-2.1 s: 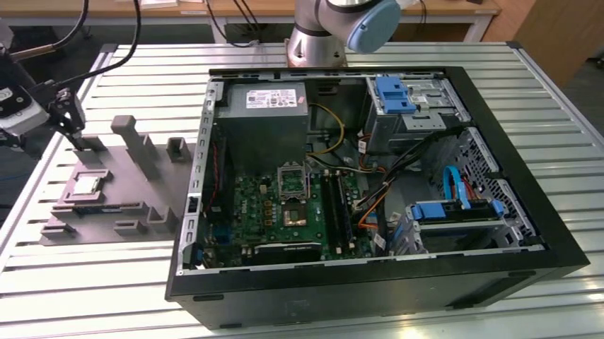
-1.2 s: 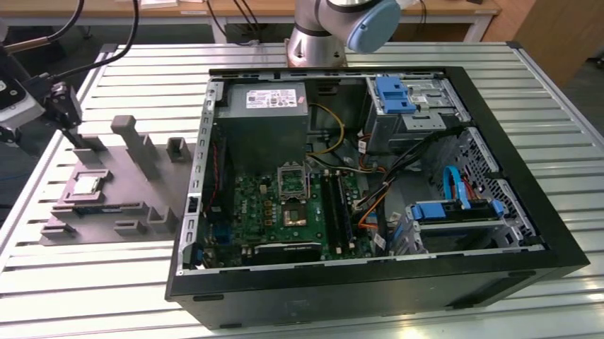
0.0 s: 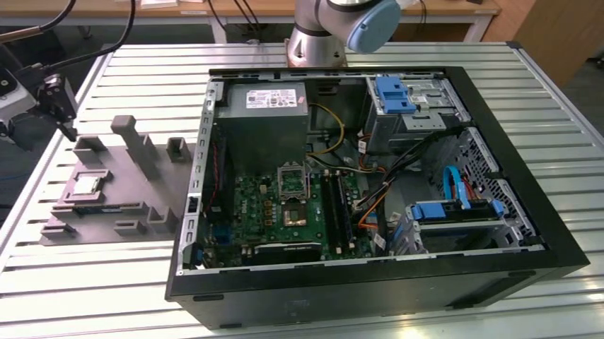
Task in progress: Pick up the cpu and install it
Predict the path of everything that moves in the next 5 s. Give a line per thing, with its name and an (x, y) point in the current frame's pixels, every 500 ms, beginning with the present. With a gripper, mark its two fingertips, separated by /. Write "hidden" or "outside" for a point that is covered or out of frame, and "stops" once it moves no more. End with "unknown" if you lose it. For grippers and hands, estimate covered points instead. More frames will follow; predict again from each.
gripper: (75, 142)/(36, 151) (73, 139)/(33, 149) (71, 137)/(31, 146) (69, 135)/(29, 144) (67, 132)/(26, 141) (65, 130)/(24, 139) (63, 127)/(21, 136) stops

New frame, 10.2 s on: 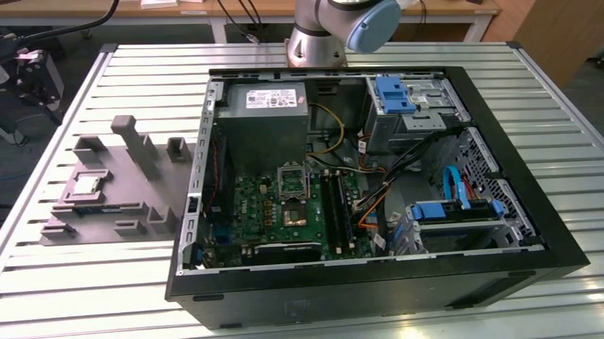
gripper: (61, 126)/(19, 134) (61, 126)/(19, 134) (63, 128)/(22, 136) (65, 132)/(24, 139) (66, 135)/(26, 141) (66, 135)/(26, 141) (68, 137)/(28, 143) (70, 143)/(31, 149) (74, 148)/(36, 152) (77, 152)/(39, 157) (80, 157)/(44, 161)

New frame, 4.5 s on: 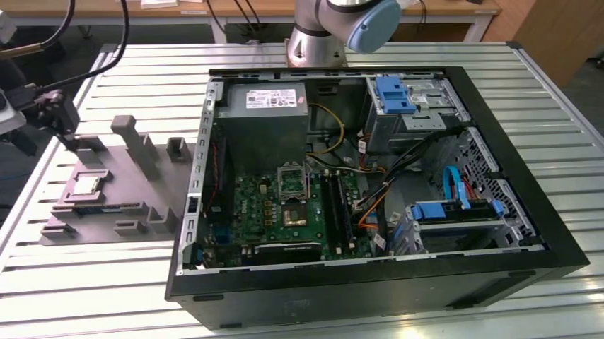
gripper: (77, 152)/(39, 157) (80, 157)/(44, 161) (83, 161)/(47, 165) (83, 161)/(47, 165) (83, 161)/(47, 165) (83, 161)/(47, 165) (83, 161)/(47, 165) (84, 163)/(48, 166) (87, 167)/(52, 170) (90, 171)/(55, 174) (92, 173)/(58, 176)

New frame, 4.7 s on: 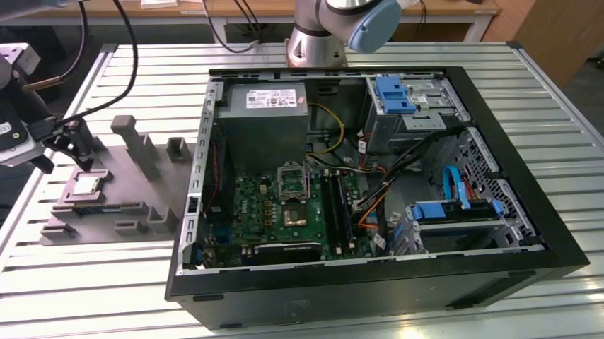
gripper: (91, 172)/(56, 175) (93, 175)/(59, 178) (96, 178)/(63, 181) (98, 180)/(65, 183) (98, 181)/(65, 184) (98, 181)/(65, 184) (99, 181)/(66, 184) (101, 184)/(69, 187) stops

